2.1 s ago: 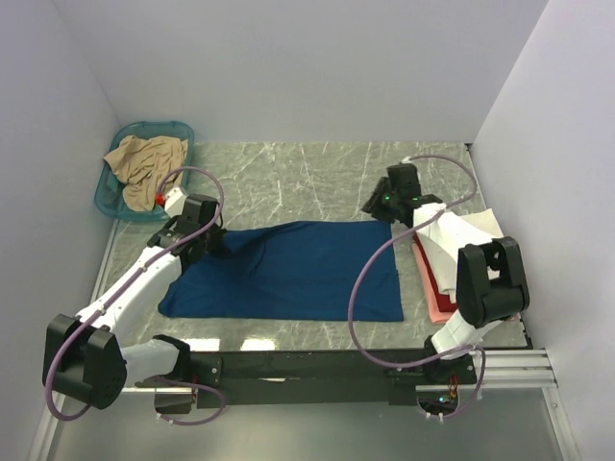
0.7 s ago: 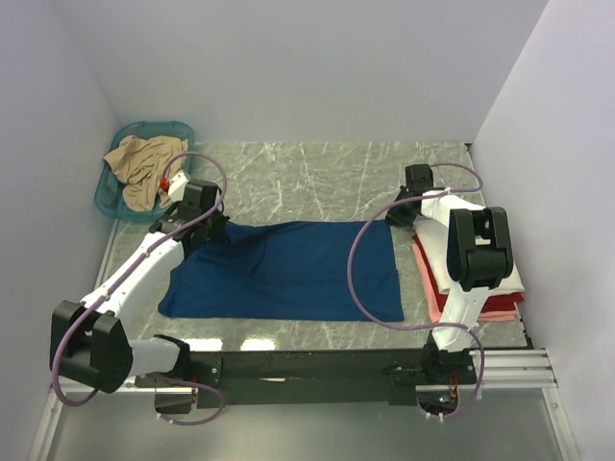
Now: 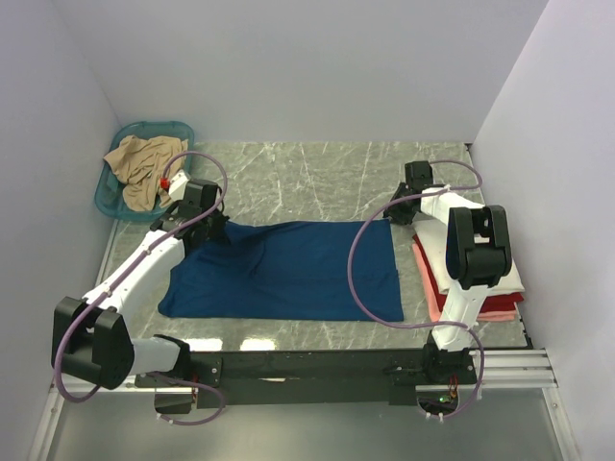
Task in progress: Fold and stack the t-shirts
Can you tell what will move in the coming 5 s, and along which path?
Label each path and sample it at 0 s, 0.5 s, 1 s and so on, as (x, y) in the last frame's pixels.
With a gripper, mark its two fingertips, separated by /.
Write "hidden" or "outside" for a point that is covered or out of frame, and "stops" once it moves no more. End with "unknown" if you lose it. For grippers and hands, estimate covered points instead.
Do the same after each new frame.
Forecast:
robot's left gripper: (220, 221)/(220, 221) (219, 219)/(219, 219) (213, 216)/(213, 216) (207, 236)/(207, 236) (201, 252)/(201, 252) (197, 269)/(197, 269) (195, 275)/(195, 275) (197, 284)/(197, 284) stops
robot's right gripper: (385, 217)/(390, 221) (386, 220)/(386, 220) (392, 217)/(392, 217) (396, 234)/(396, 234) (398, 250)/(398, 250) (399, 260)/(399, 260) (399, 268)/(399, 268) (395, 266)/(403, 271) (391, 266)/(399, 272) (387, 273)/(395, 279) (390, 274)/(390, 274)

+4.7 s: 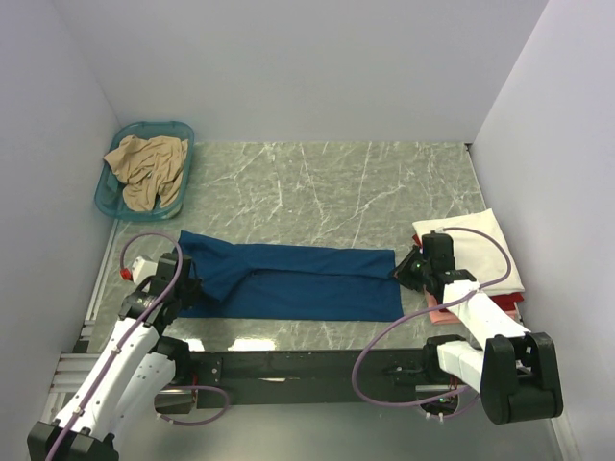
dark blue t-shirt: (281, 281) (281, 282) (281, 283) (281, 283) (281, 283) (281, 283) (283, 284) (283, 271) (284, 255) (287, 250) (287, 250)
robot's left gripper: (198, 286)/(198, 286) (196, 278)/(196, 278) (194, 282)/(194, 282) (201, 297)/(204, 291) (193, 287)/(202, 270) (194, 273)/(197, 266) (213, 280)/(214, 277) (226, 248)/(228, 245) (273, 186)/(281, 181) (285, 180)/(300, 171) (254, 182)/(259, 178)
robot's right gripper: (390, 274)/(390, 275) (392, 265)/(392, 265) (395, 263)/(395, 263) (390, 267)/(400, 274) (320, 270)/(332, 271) (305, 261)/(317, 261) (349, 268)/(361, 270) (343, 280)/(353, 283) (300, 319)/(310, 321) (301, 294)/(311, 296) (324, 278)/(335, 280)

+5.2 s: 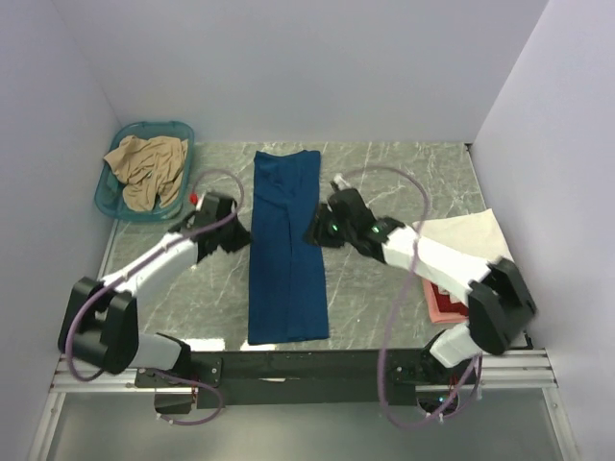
dark blue t-shirt: (287, 250) (287, 250) (287, 250) (287, 250) (287, 250) (287, 250) (288, 250) (289, 252) (290, 252) (289, 229) (289, 221)
robot's left gripper: (250, 240)/(253, 237) (233, 261)/(238, 257) (233, 267)/(238, 261) (235, 274)/(240, 270) (235, 309)/(242, 303) (243, 337)/(253, 331) (245, 341)/(253, 337) (251, 340)/(251, 340) (251, 336)/(251, 336) (256, 269)/(256, 269) (264, 231)/(264, 231)
robot's right gripper: (304, 239)/(314, 241) (258, 192)/(267, 190) (257, 192)/(266, 191) (310, 231)/(319, 231) (332, 328)/(340, 328) (322, 329)/(332, 330) (319, 335)/(328, 336) (325, 338)/(325, 338) (332, 341)/(332, 341) (321, 274)/(321, 274) (316, 243)/(316, 243)

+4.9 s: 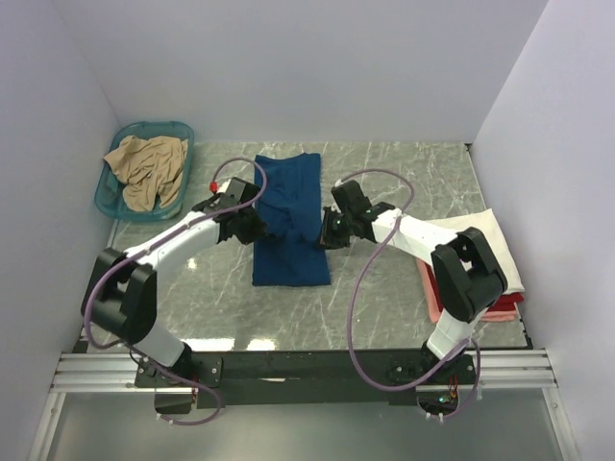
dark blue t-shirt: (289, 222) (289, 219) (289, 216) (289, 216) (289, 218) (293, 233) (298, 258) (303, 276) stops
robot's left gripper: (263, 234)/(263, 234) (264, 222)/(264, 222) (260, 215)/(260, 215) (257, 208)/(264, 203) (285, 244)/(285, 244) (287, 281)/(287, 281) (279, 319)/(279, 319) (262, 230)/(268, 226) (269, 220)/(279, 214) (276, 223)/(282, 220) (279, 219)/(279, 219)
robot's right gripper: (316, 247)/(316, 247) (318, 228)/(318, 228) (317, 220)/(317, 220) (316, 216)/(330, 220) (303, 242)/(316, 245) (308, 271)/(319, 273) (317, 319)/(329, 320) (324, 268)/(332, 270) (329, 277)/(335, 277) (329, 270)/(335, 271) (327, 248)/(333, 249)

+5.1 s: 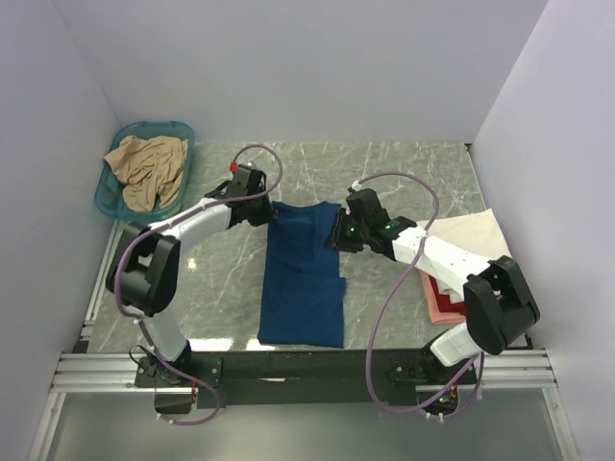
robot's left gripper: (276, 218)/(276, 218) (268, 229)/(268, 229) (263, 237)/(263, 237) (263, 238)/(263, 238) (282, 213)/(284, 212) (256, 225)/(263, 221) (239, 237)/(247, 230) (244, 235)/(251, 228) (245, 235)/(252, 228) (245, 237)/(252, 231) (250, 242)/(259, 235)
robot's right gripper: (325, 245)/(331, 246) (322, 242)/(328, 243) (317, 234)/(323, 235) (309, 234)/(315, 235) (309, 230)/(315, 232) (307, 229)/(314, 229) (268, 255)/(276, 251) (270, 259)/(278, 254) (271, 257)/(279, 252) (274, 253)/(274, 253) (272, 246)/(272, 246)

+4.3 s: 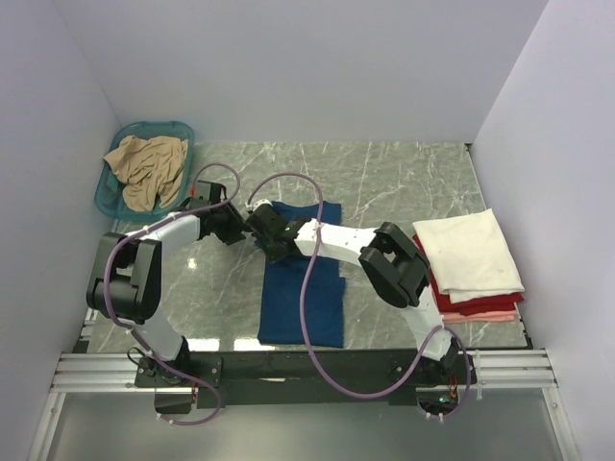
robot's left gripper: (245, 236)/(252, 230) (248, 241)/(256, 234) (256, 242)/(262, 236) (261, 231)/(261, 231) (258, 232)/(260, 230) (250, 243)/(258, 237) (255, 247)/(262, 239) (258, 241)/(258, 241) (256, 223)/(256, 223) (266, 211)/(266, 211) (299, 204)/(299, 204)
robot's right gripper: (274, 253)/(274, 253) (272, 246)/(272, 246) (273, 250)/(273, 250) (273, 257)/(277, 255) (269, 258)/(276, 255) (260, 259)/(269, 254) (265, 261)/(271, 258) (271, 261)/(271, 261) (276, 260)/(276, 260) (287, 251)/(287, 251) (311, 255)/(311, 255)

